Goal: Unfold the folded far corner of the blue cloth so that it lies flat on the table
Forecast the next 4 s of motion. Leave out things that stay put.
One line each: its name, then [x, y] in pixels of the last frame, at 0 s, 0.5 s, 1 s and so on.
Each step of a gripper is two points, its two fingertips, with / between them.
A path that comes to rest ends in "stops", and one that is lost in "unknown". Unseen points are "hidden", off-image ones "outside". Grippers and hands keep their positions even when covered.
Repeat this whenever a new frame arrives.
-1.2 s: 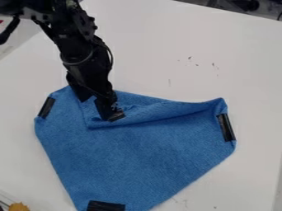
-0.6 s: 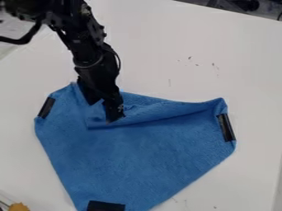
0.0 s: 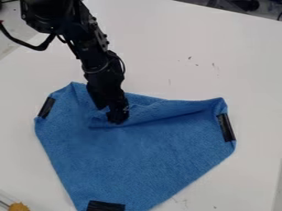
blue cloth with black tape: [128, 143] [129, 142] [128, 143] [128, 143] [128, 143] [128, 142] [130, 137] [131, 130] [131, 124]
black robot gripper: [100, 109]/[117, 124] [99, 108]/[115, 122] [98, 107]/[118, 124] [99, 113]/[118, 128] [102, 118]/[113, 126] [108, 115]/[113, 118] [120, 86]/[124, 88] [129, 65]/[134, 67] [132, 56]/[137, 58]

